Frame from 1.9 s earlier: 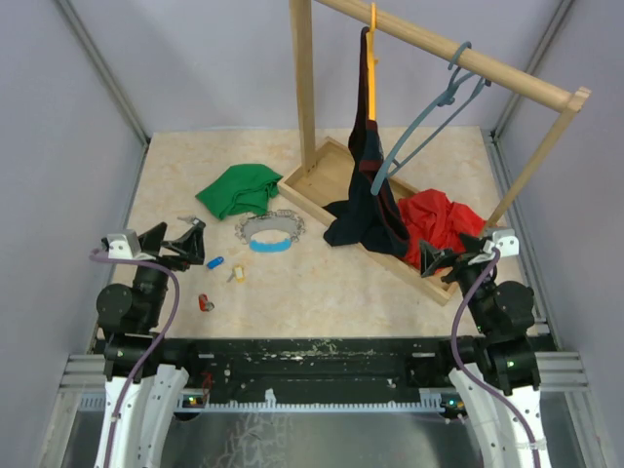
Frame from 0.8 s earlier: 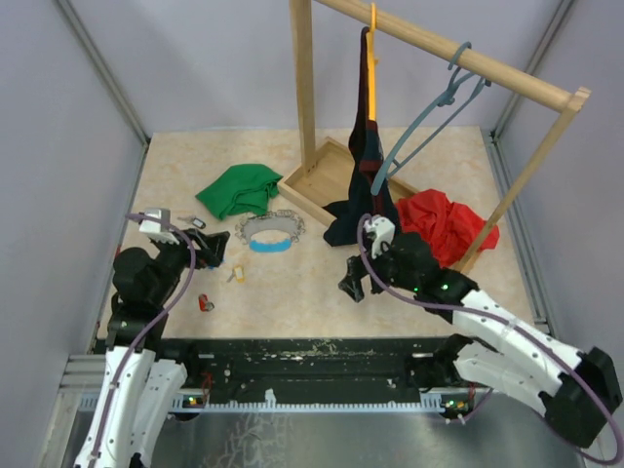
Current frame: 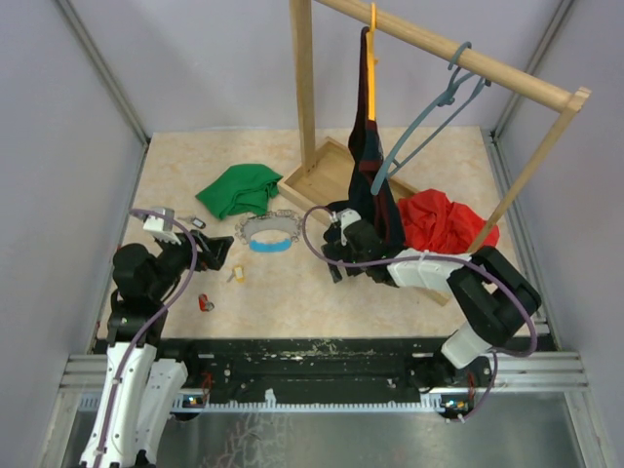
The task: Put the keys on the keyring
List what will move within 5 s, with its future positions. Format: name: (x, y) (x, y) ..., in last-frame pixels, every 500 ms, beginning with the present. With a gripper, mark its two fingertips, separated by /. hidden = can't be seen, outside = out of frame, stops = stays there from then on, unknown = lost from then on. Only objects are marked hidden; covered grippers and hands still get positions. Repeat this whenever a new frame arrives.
large keyring with blue handle: (270, 231) (270, 231) (270, 231) (270, 231) (270, 231) (272, 231) (301, 247) (312, 257) (307, 259) stops
wooden clothes rack: (424, 156) (446, 139) (464, 127) stops
dark navy tank top: (367, 166) (389, 143) (410, 123) stops
orange hanger: (371, 64) (396, 45) (421, 35) stops
grey-blue hanger: (432, 117) (447, 91) (490, 69) (492, 71) (493, 73) (499, 76) stops
red cloth: (445, 228) (460, 203) (480, 186) stops
robot's left gripper: (203, 233)/(231, 237) (205, 234)/(232, 237) (209, 236)/(235, 238) (236, 251)/(258, 250) (267, 242)/(292, 244) (289, 232)/(305, 237) (321, 252)/(328, 255) (312, 251)/(328, 257) (283, 262)/(299, 265) (273, 261)/(288, 263) (274, 262)/(290, 264)
robot's right gripper: (331, 270)/(359, 256) (347, 238)/(376, 232) (372, 217)/(401, 221) (356, 232)/(386, 231) (341, 265)/(368, 256) (344, 259)/(372, 251) (346, 256)/(375, 248) (343, 261)/(369, 251) (320, 278)/(333, 267) (319, 277)/(325, 270) (326, 279)/(332, 273)

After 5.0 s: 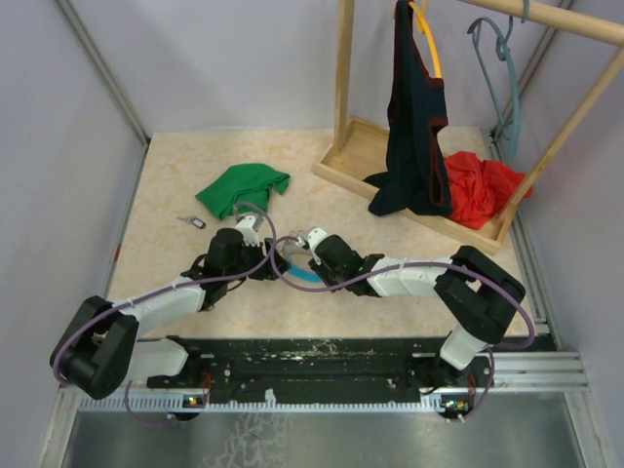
large keyring with blue handle: (304, 258) (304, 258) (305, 254) (306, 247) (313, 248) (320, 259) (321, 259) (322, 259) (319, 261) (318, 265) (309, 262)
robot's left gripper: (274, 262)/(290, 264) (275, 263)/(291, 265) (277, 260)/(294, 264) (286, 237)/(301, 244) (298, 240)/(309, 248) (314, 252)/(321, 261) (287, 238)/(299, 251) (289, 235)/(300, 255) (289, 231)/(302, 256) (295, 236)/(302, 258) (301, 243)/(303, 255)
robot's right gripper: (326, 279)/(332, 273) (326, 277)/(330, 273) (328, 269)/(328, 268) (326, 250)/(326, 250) (320, 234)/(320, 234) (314, 229)/(314, 229) (309, 237)/(309, 236) (307, 240)/(307, 240) (307, 240)/(307, 240) (309, 243)/(309, 243) (306, 239)/(306, 239)

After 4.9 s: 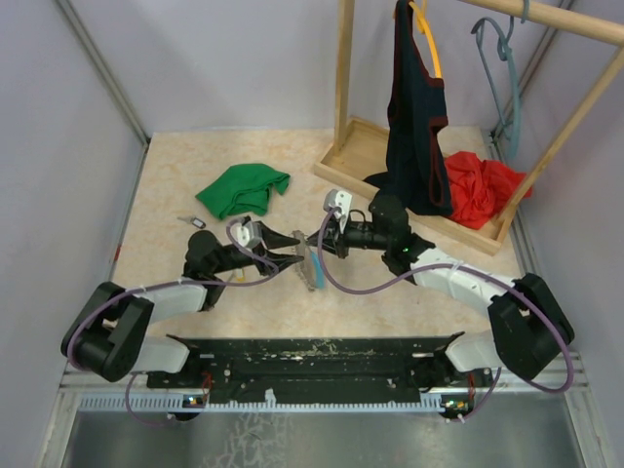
robot's left gripper: (300, 242)/(303, 256) (303, 245)/(305, 255) (305, 248)/(305, 251) (306, 250)/(306, 250) (302, 235)/(302, 235) (294, 248)/(294, 248) (296, 249)/(296, 249) (297, 251)/(297, 251) (297, 253)/(297, 253) stops
robot's right gripper: (307, 240)/(307, 240) (306, 244)/(306, 243) (305, 245)/(305, 244) (309, 249)/(310, 245) (316, 249)/(319, 240) (310, 249)/(314, 239) (302, 252)/(305, 239) (299, 247)/(300, 240) (310, 244)/(313, 235) (307, 254)/(310, 241) (303, 252)/(305, 242)

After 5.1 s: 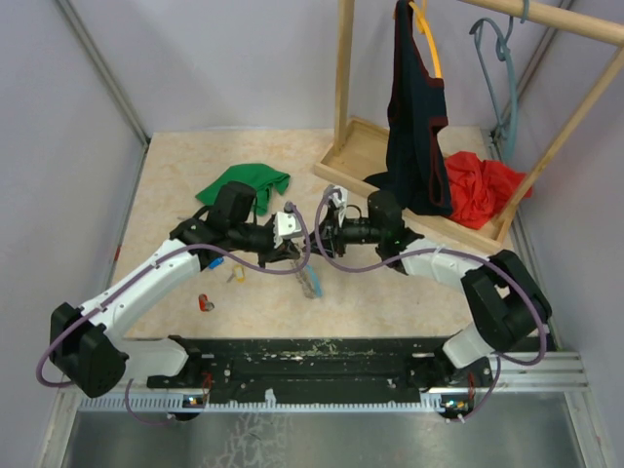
robot's right gripper: (302, 248)/(303, 241) (309, 238)/(313, 232) (309, 256)/(311, 244) (302, 259)/(303, 253) stops

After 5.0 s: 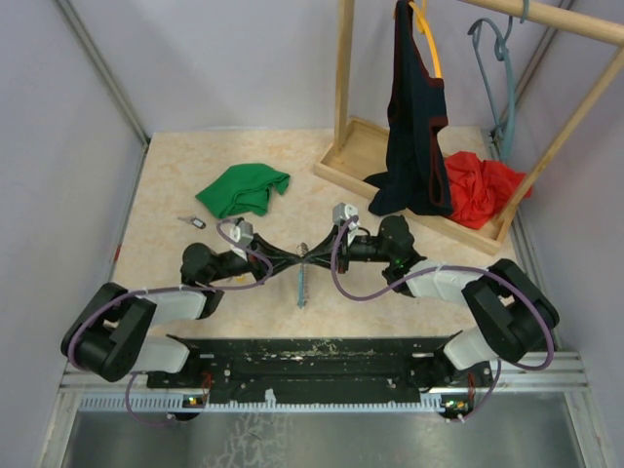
large keyring with blue handle: (302, 276) (304, 268) (309, 278) (308, 279) (307, 281) (308, 280) (309, 277) (310, 275) (311, 272) stops
key with yellow tag: (237, 274) (237, 274) (237, 274) (237, 274) (237, 274) hidden hidden hidden hidden (297, 270) (300, 271)
robot's left gripper: (301, 258)/(301, 258) (300, 249)/(300, 249) (300, 255)/(300, 255) (303, 260)/(303, 260) (304, 261)/(304, 261) (302, 256)/(303, 259) (267, 246)/(278, 250) (235, 268)/(251, 266) (234, 271)/(247, 269) (271, 265)/(272, 265) (307, 271)/(309, 271)
robot's right gripper: (302, 258)/(302, 257) (309, 263)/(311, 256) (308, 255)/(309, 247) (306, 262)/(306, 255) (305, 261)/(305, 259) (306, 258)/(306, 257) (313, 252)/(313, 251) stops

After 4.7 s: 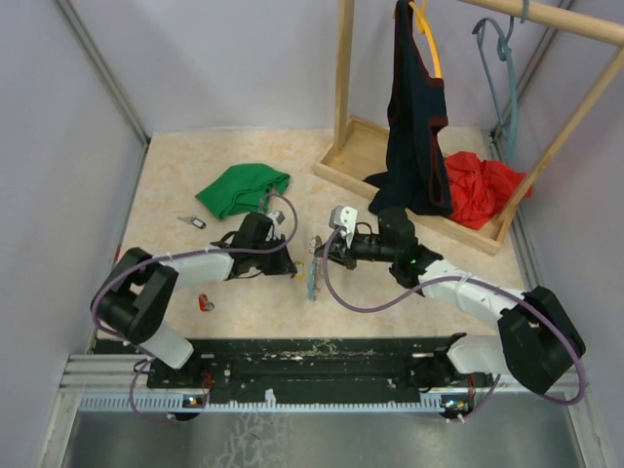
large keyring with blue handle: (314, 268) (313, 271) (312, 272) (310, 273) (308, 275) (309, 276) (309, 276) (297, 271) (284, 268) (279, 268) (277, 268)
robot's left gripper: (295, 270)/(296, 270) (292, 258)/(299, 258) (288, 242)/(296, 249) (298, 251)/(301, 261) (305, 256)/(306, 264) (305, 260)/(306, 264) (307, 263)/(307, 263) (293, 256)/(293, 256) (270, 250)/(270, 250) (261, 251)/(261, 251) (262, 251)/(262, 251)
robot's right gripper: (315, 251)/(315, 251) (316, 252)/(316, 251) (310, 253)/(310, 253) (309, 256)/(309, 255) (308, 260)/(308, 259) (306, 259)/(307, 259) (307, 261)/(307, 261) (307, 259)/(309, 249) (307, 252)/(312, 243) (310, 265)/(314, 259) (311, 267)/(311, 266)

